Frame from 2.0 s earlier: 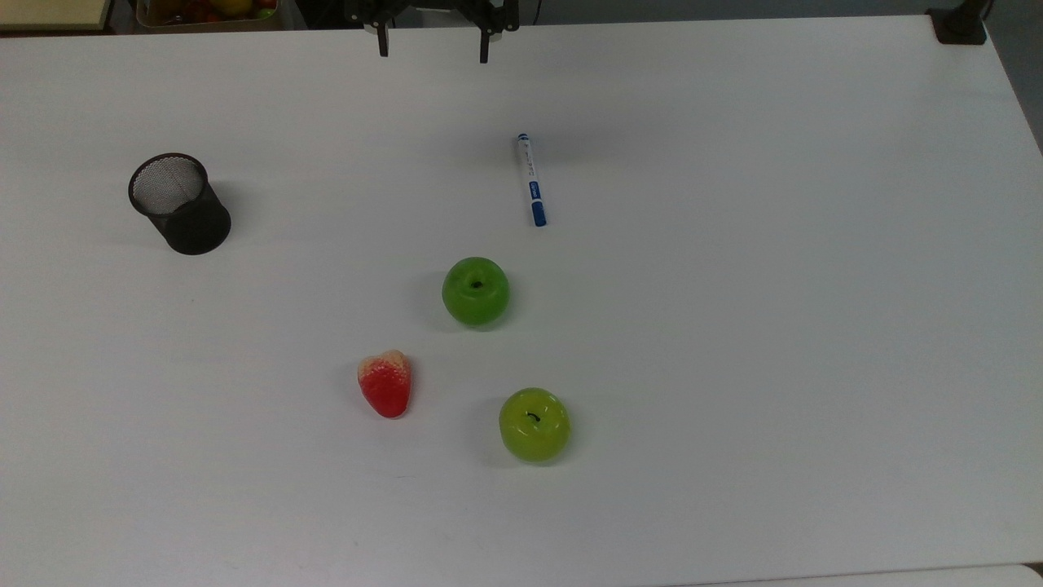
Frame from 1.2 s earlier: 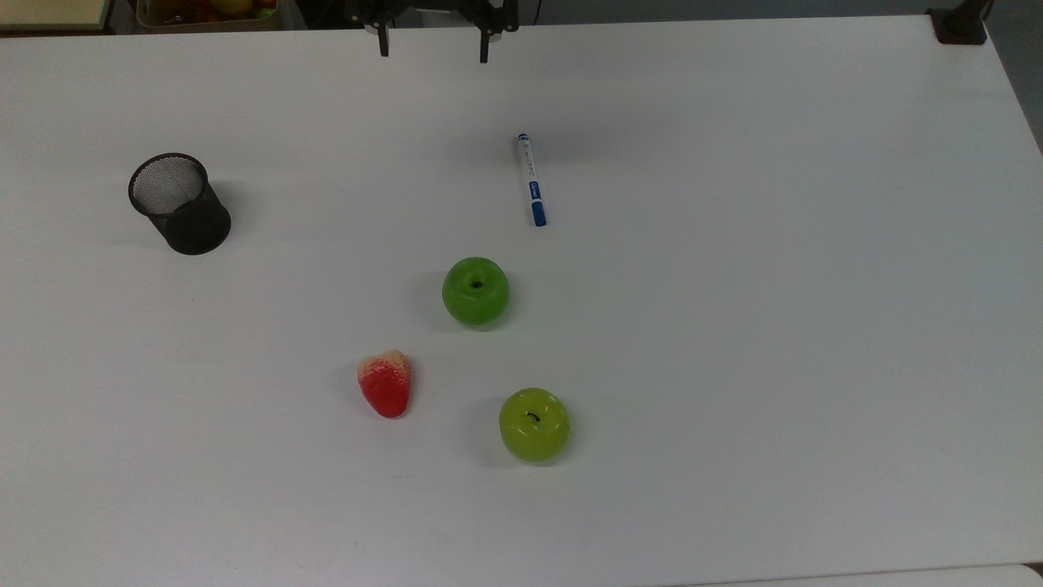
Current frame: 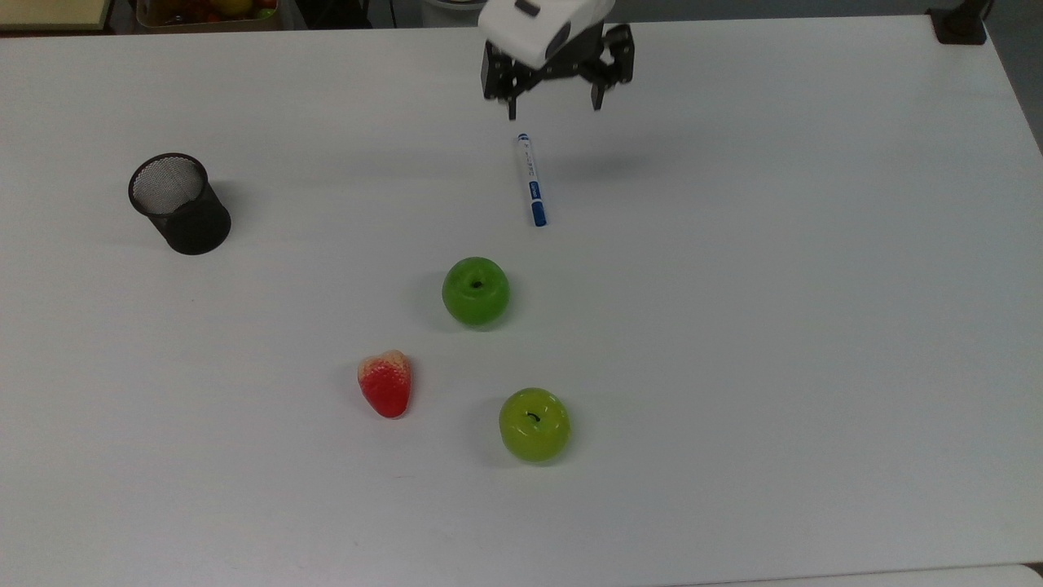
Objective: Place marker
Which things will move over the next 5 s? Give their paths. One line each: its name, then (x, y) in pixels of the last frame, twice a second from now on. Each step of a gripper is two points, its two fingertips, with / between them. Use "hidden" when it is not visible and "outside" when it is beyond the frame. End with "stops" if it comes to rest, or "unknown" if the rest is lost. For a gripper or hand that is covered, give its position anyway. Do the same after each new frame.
blue and white marker: (531, 179) (531, 179) (531, 179) (531, 179) (531, 179) (531, 180) (528, 181) (528, 181) (523, 159) (516, 126) (489, 116)
gripper: (522, 113)/(601, 104) (517, 161)/(588, 152) (508, 181)/(574, 172) (510, 195)/(569, 186) (509, 204)/(563, 197) (523, 208)/(551, 204) (531, 207)/(543, 206) (531, 208)/(543, 206) (524, 199)/(536, 198) (516, 152)/(529, 152) (482, 144)/(496, 145)

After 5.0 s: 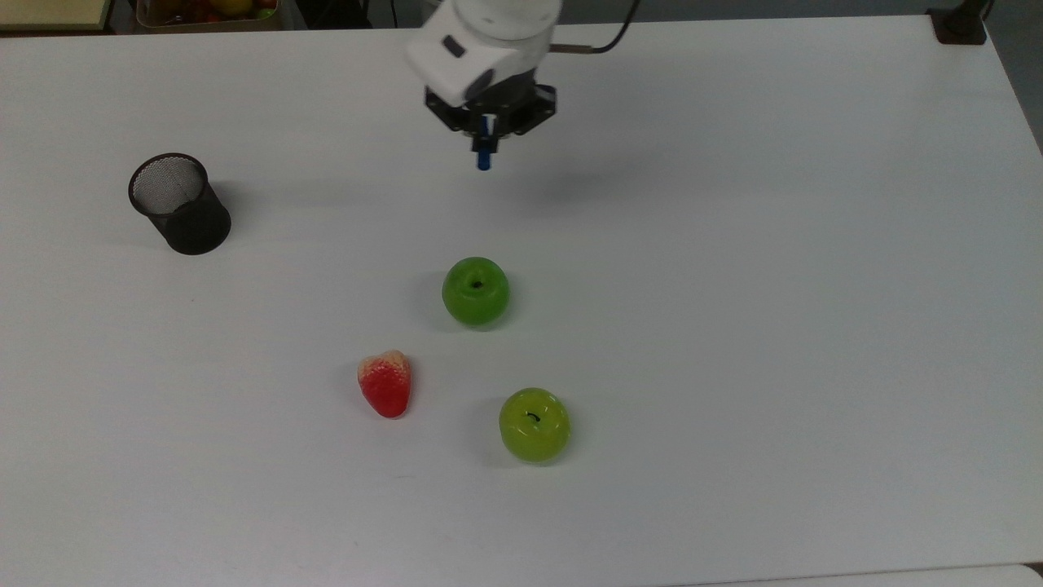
blue and white marker: (489, 116) (342, 116) (228, 137) (154, 157) (118, 178) (129, 196) (138, 198) (169, 204) stops
gripper: (480, 145)/(494, 145) (325, 141)/(339, 143) (203, 157)/(217, 161) (126, 174)/(141, 179) (87, 193)/(101, 198) (103, 209)/(116, 214) (108, 210)/(123, 216) (89, 198)/(146, 220) (83, 191)/(159, 220) (113, 209)/(193, 236) (221, 184)/(309, 202)

